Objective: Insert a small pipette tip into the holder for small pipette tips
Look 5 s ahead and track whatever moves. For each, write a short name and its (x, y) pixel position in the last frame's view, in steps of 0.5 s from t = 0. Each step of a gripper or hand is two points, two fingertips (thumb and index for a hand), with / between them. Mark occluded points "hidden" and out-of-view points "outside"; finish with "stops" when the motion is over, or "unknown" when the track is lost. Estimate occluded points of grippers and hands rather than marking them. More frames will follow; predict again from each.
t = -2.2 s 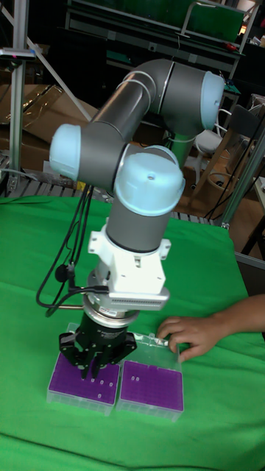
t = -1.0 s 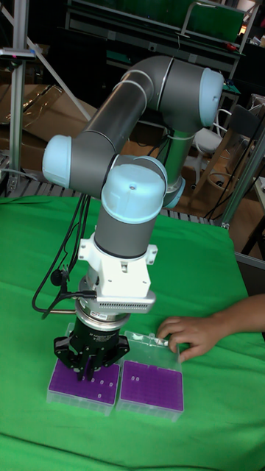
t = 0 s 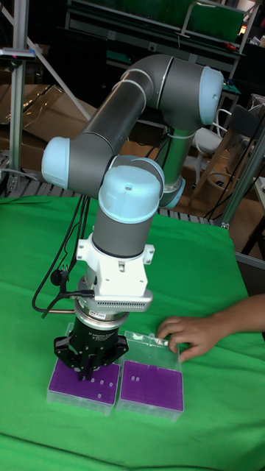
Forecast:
clear box with purple rack: (86, 370) (86, 370) (86, 370) (85, 369) (84, 368) (83, 367) (83, 367) (83, 367) (83, 367) (72, 366) (58, 365)
clear box with purple rack: (151, 376) (151, 376) (151, 376) (151, 376) (151, 376) (151, 376) (151, 376) (151, 376) (151, 376) (139, 375) (124, 375)
small clear pipette tip: (84, 378) (84, 379) (84, 380) (87, 372) (90, 364) (93, 356) (82, 351) (78, 352) (74, 353) (80, 357) (90, 363)
small clear pipette tip: (93, 380) (93, 380) (93, 381) (92, 379) (91, 378) (89, 377) (89, 377) (89, 377) (89, 377) (78, 376) (65, 375)
small clear pipette tip: (102, 382) (102, 383) (102, 383) (101, 382) (100, 381) (99, 380) (99, 380) (99, 380) (99, 380) (88, 378) (74, 377)
black two-finger gripper: (80, 380)/(89, 380) (81, 381)/(88, 381) (81, 381)/(86, 381) (85, 372)/(89, 372) (88, 363)/(93, 364) (92, 354)/(97, 355) (81, 350)/(86, 350) (77, 351)/(82, 351) (73, 352)/(78, 351) (80, 356)/(85, 356) (89, 361)/(94, 361)
human hand: (180, 360)/(174, 352) (180, 360)/(174, 352) (180, 360)/(174, 352) (180, 360)/(174, 352) (180, 360)/(174, 352) (180, 360)/(174, 352) (180, 360)/(174, 352) (180, 360)/(174, 352) (180, 360)/(174, 352) (169, 359)/(164, 351) (156, 358)/(151, 350)

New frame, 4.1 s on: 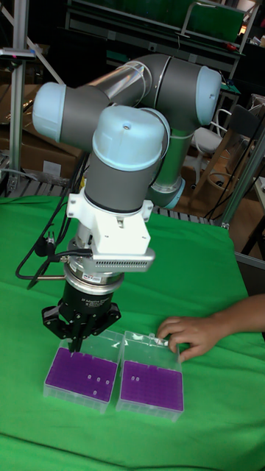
clear box with purple rack: (83, 367) (69, 366) (56, 365) (42, 364) stops
clear box with purple rack: (151, 376) (136, 375) (121, 375) (106, 374) (107, 375) (107, 376) stops
small clear pipette tip: (73, 353) (82, 358) (92, 364) (101, 369) (100, 372) (99, 374) (98, 377) (98, 379) (97, 380) stops
small clear pipette tip: (89, 377) (76, 376) (62, 375) (48, 374) stops
small clear pipette tip: (99, 380) (85, 378) (71, 377) (58, 375) stops
black two-finger gripper: (72, 352)/(77, 351) (82, 357)/(87, 357) (91, 362)/(96, 362) (101, 367)/(106, 367) (100, 370)/(104, 370) (98, 372)/(103, 372) (97, 375)/(102, 375) (97, 378)/(102, 378) (96, 380)/(102, 380) (85, 379)/(93, 378) (72, 376)/(81, 374)
human hand: (180, 360)/(174, 352) (166, 359)/(161, 351) (153, 358)/(148, 350) (140, 357)/(135, 349) stops

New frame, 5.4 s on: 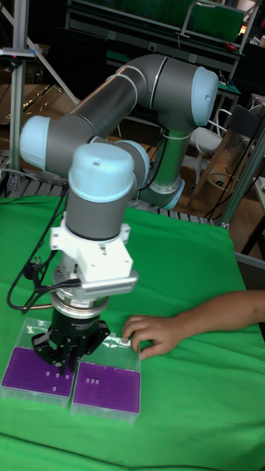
small clear pipette tip: (48, 374) (48, 374) (48, 374) hidden hidden hidden hidden (59, 363) (80, 367) (97, 374) (101, 379)
black two-finger gripper: (62, 374)/(72, 371) (54, 375)/(65, 372) (47, 376)/(58, 373) (45, 378)/(54, 375) (46, 379)/(52, 378) (46, 378)/(51, 377) (45, 375)/(50, 373) (54, 368)/(59, 366) (79, 368)/(84, 367) (97, 375)/(102, 374) (101, 380)/(106, 380)

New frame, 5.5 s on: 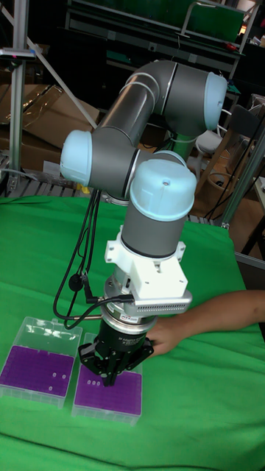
black two-finger gripper: (106, 386)/(111, 385) (106, 386)/(111, 386) (106, 387)/(112, 386) (105, 388)/(112, 387) (93, 384)/(101, 382) (81, 380)/(90, 378) (70, 379)/(80, 376) (60, 377)/(70, 374) (51, 377)/(62, 373) (51, 378)/(61, 375) (51, 379)/(60, 376)

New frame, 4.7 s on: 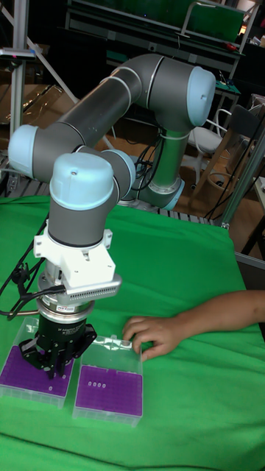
clear box with purple rack: (39, 363) (39, 362) (38, 362) (38, 361) (38, 358) (40, 361) (42, 365) (42, 368) (42, 370) (40, 373) (41, 373)
clear box with purple rack: (109, 381) (109, 381) (109, 381) (109, 381) (109, 381) (109, 382) (109, 382) (107, 385) (106, 387) stops
small clear pipette tip: (99, 385) (99, 385) (99, 385) (99, 385) (99, 385) (99, 385) (99, 386) (96, 388) (94, 389) stops
small clear pipette tip: (104, 386) (104, 386) (104, 386) (104, 386) (104, 386) (104, 386) (104, 387) (101, 389) (99, 390) stops
small clear pipette tip: (54, 375) hidden hidden hidden hidden hidden hidden hidden (54, 378) (60, 371) (77, 375)
black two-finger gripper: (51, 379)/(61, 376) (51, 379)/(59, 376) (51, 378)/(58, 376) (51, 378)/(57, 377) (52, 371)/(57, 370) (55, 372)/(60, 371) (58, 375)/(63, 374) (56, 376)/(61, 375) (55, 377)/(60, 376) (60, 371)/(66, 370) (77, 376)/(83, 375)
human hand: (142, 359)/(137, 353) (142, 359)/(137, 353) (142, 359)/(137, 353) (142, 359)/(137, 353) (142, 359)/(137, 353) (125, 350)/(116, 344) (103, 339)/(89, 333) (89, 349)/(78, 344) (75, 358)/(67, 356) (84, 364)/(72, 357) (91, 364)/(81, 356)

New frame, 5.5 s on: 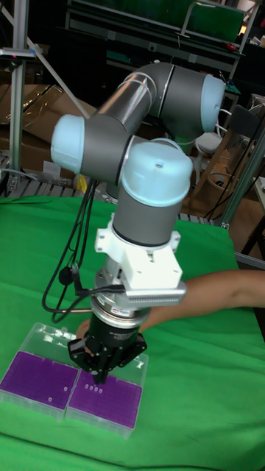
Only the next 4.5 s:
clear box with purple rack: (107, 388) (107, 390) (107, 391) (107, 392) (106, 393) (106, 394) (106, 394) (106, 394) (108, 393) (111, 391)
small clear pipette tip: (96, 389) (96, 390) (96, 392) (96, 393) (95, 394) (95, 394) (95, 394) (94, 394) (97, 393) (100, 391)
small clear pipette tip: (97, 383) (101, 389) (106, 394) (106, 396) (105, 397) (105, 397) (104, 398) (104, 398) (107, 396) (110, 394)
black two-finger gripper: (97, 384)/(103, 383) (102, 389)/(108, 388) (107, 393)/(113, 393) (108, 395)/(113, 394) (107, 396)/(112, 395) (105, 397)/(112, 396) (101, 398)/(110, 397) (98, 400)/(109, 397) (83, 397)/(95, 395) (69, 395)/(81, 392)
human hand: (98, 364)/(90, 355) (97, 365)/(86, 359) (96, 366)/(82, 363) (96, 367)/(82, 364) (96, 368)/(82, 365) (96, 368)/(82, 365) (95, 368)/(82, 365) (95, 368)/(82, 364) (96, 368)/(83, 363) (96, 367)/(84, 362)

